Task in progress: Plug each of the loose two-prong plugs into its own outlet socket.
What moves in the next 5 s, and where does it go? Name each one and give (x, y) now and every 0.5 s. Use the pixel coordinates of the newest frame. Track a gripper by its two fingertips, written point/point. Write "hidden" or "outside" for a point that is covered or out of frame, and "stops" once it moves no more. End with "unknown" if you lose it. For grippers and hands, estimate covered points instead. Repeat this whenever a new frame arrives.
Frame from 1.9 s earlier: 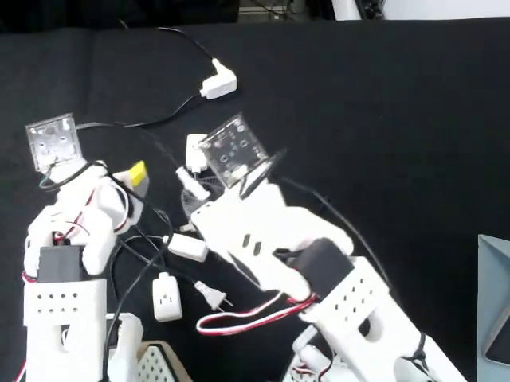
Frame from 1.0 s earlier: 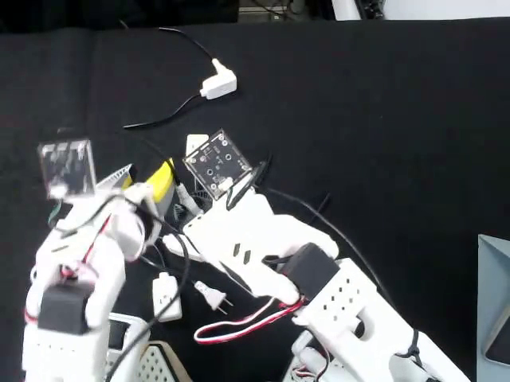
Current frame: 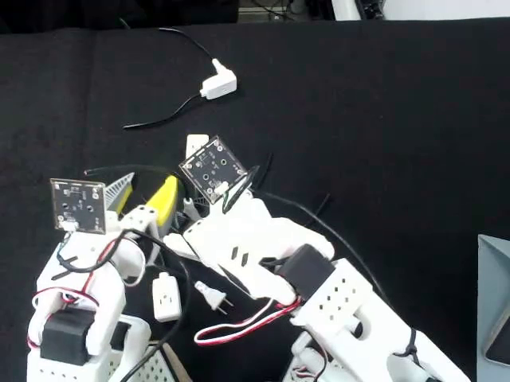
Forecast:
white two-prong plug with black cord: (191, 211) (194, 215) (222, 200) (257, 199) (262, 198) (262, 198) (262, 198) (262, 198) (264, 198) (271, 195) (271, 195)
white outlet socket with black cord: (186, 247) (186, 247) (186, 247) (186, 247) (186, 247) (190, 248) (201, 249) (210, 253) (212, 254) (213, 253) (206, 246)
left gripper: (174, 176)/(134, 173) (177, 180)/(137, 175) (156, 187)/(115, 186) (178, 228)/(137, 220) (197, 258)/(162, 237) (198, 268)/(166, 243) (184, 253)/(171, 237) (187, 243)/(175, 230) (186, 242)/(175, 229) (187, 240)/(176, 228) (180, 233)/(171, 223)
right gripper: (186, 216)/(199, 202) (187, 221)/(201, 208) (213, 205)/(229, 196) (249, 204)/(265, 196) (255, 203)/(271, 195) (255, 203)/(271, 195) (255, 203)/(271, 195) (255, 203)/(271, 195) (257, 202)/(273, 194) (263, 200)/(280, 193) (263, 200)/(280, 193)

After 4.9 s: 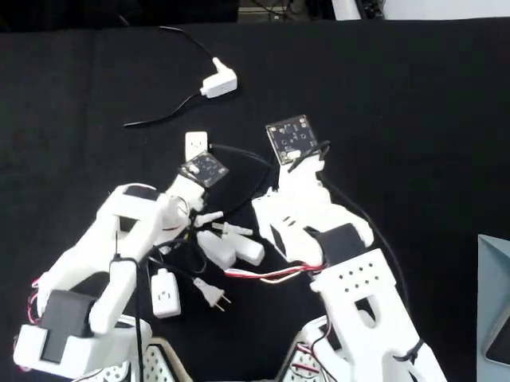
white outlet socket with black cord: (215, 249) (168, 233) (157, 233) (150, 226) (145, 222) (141, 220) (137, 218) (132, 218) (131, 219) (131, 219) (140, 222)
white two-prong plug with black cord: (210, 293) (189, 288) (184, 287) stops
left gripper: (191, 233)/(182, 223) (134, 233)/(124, 225) (135, 240)/(109, 222) (164, 222)/(129, 207) (162, 213)/(126, 202) (152, 208)/(116, 201) (141, 203)/(106, 199) (141, 201)/(104, 198) (147, 208)/(108, 202) (151, 205)/(119, 202) (148, 202)/(116, 201)

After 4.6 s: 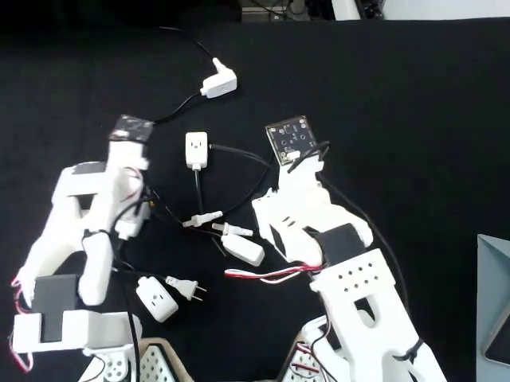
white two-prong plug with black cord: (271, 195) (259, 195) (248, 195) (208, 205) (166, 213) (160, 211) (157, 210) (157, 208) (167, 198) (220, 165) (273, 131)
white outlet socket with black cord: (131, 219) (142, 223) (153, 227) (157, 228) (157, 228) (156, 229) (155, 229) (155, 229) (165, 220) (211, 181) (257, 141)
white outlet socket with black cord: (157, 298) (157, 299) (156, 300) (156, 300) (156, 300) (156, 300) (156, 301) (156, 300) (156, 297) (156, 290) (157, 283)
white two-prong plug with black cord: (184, 287) (184, 287) (184, 287) (184, 287) (184, 287) (184, 287) (184, 287) (184, 287) (185, 286) (189, 281) (193, 275)
left gripper: (151, 204)/(121, 202) (148, 202)/(114, 201) (144, 200)/(107, 199) (110, 211)/(72, 214) (80, 236)/(48, 248) stops
right gripper: (263, 200)/(280, 193) (251, 200)/(268, 192) (240, 201)/(256, 192) (202, 212)/(216, 200) (161, 220)/(172, 206) (155, 219)/(166, 204) (152, 218)/(163, 203) (153, 216)/(164, 201) (162, 206)/(173, 192) (213, 171)/(227, 161) (265, 137)/(281, 130)

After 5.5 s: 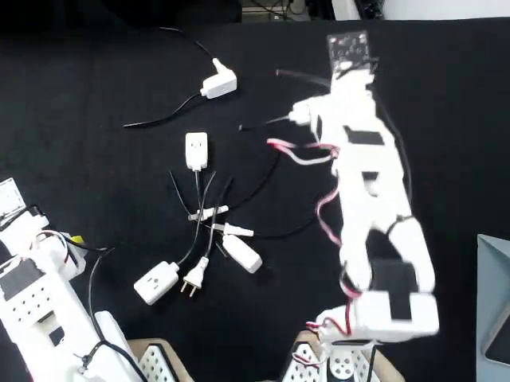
white two-prong plug with black cord: (332, 99) (314, 75) (312, 84) stops
white outlet socket with black cord: (311, 111) (295, 87) (301, 98) stops
white two-prong plug with black cord: (233, 230) (233, 230) (233, 230) (233, 230) (233, 230) (233, 230) (233, 230) (233, 230) (278, 216) (299, 203) (299, 200)
right gripper: (324, 102)/(341, 99) (306, 78)/(323, 75) (304, 87)/(324, 84) (299, 94)/(329, 90) (287, 141)/(321, 134) (291, 193)/(323, 188) (304, 211)/(329, 210) (316, 215)/(328, 216) (331, 169)/(343, 168) (332, 143)/(343, 142) (323, 151)/(335, 151)

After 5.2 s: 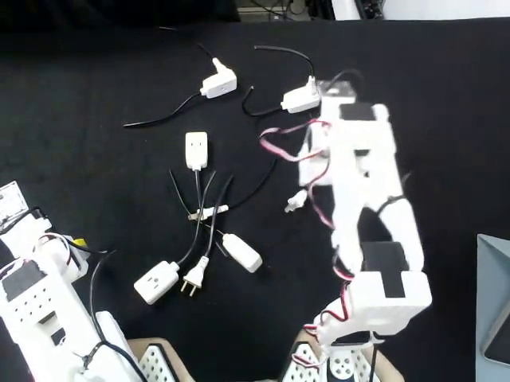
white two-prong plug with black cord: (297, 201) (294, 201) (288, 198) (282, 201) (280, 203) (279, 205) (266, 200) (242, 209) (218, 219) (205, 233) (208, 234)
left gripper: (84, 240)/(51, 251) (84, 240)/(51, 251) (84, 240)/(51, 251) (84, 240)/(51, 251) (84, 240)/(51, 251) (84, 240)/(51, 251) (108, 230)/(73, 238) (147, 213)/(108, 215) (186, 197)/(144, 193) (198, 198)/(156, 192) (203, 216)/(161, 201)
right gripper: (319, 160)/(332, 159) (299, 181)/(317, 181) (288, 186)/(308, 189) (278, 193)/(296, 196) (275, 195)/(292, 198) (272, 197)/(288, 200) (258, 196)/(274, 193) (234, 212)/(250, 204) (210, 227)/(226, 214) (197, 238)/(212, 226) (200, 239)/(215, 227)

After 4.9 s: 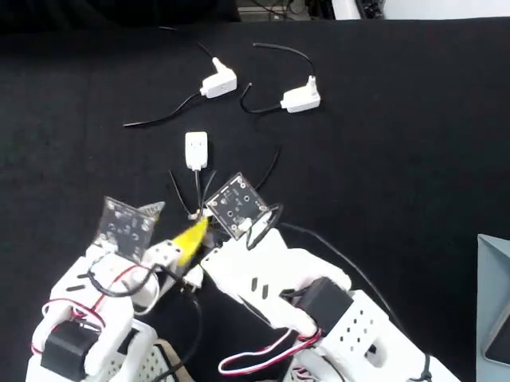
white outlet socket with black cord: (156, 283) (156, 283) (156, 283) (156, 283) (156, 283) (150, 272) (150, 256) (157, 245) (144, 233) (131, 222) (135, 223)
white two-prong plug with black cord: (207, 236) (214, 225) (252, 215) stops
left gripper: (207, 218)/(165, 202) (185, 209)/(143, 198) (174, 254)/(134, 240) (167, 289)/(134, 269) (175, 314)/(141, 279) (165, 282)/(140, 262) (164, 264)/(141, 246) (170, 250)/(146, 235) (160, 234)/(132, 223) (149, 217)/(119, 211) (134, 212)/(105, 209)
right gripper: (198, 241)/(214, 228) (204, 231)/(221, 220) (241, 220)/(259, 212) stops

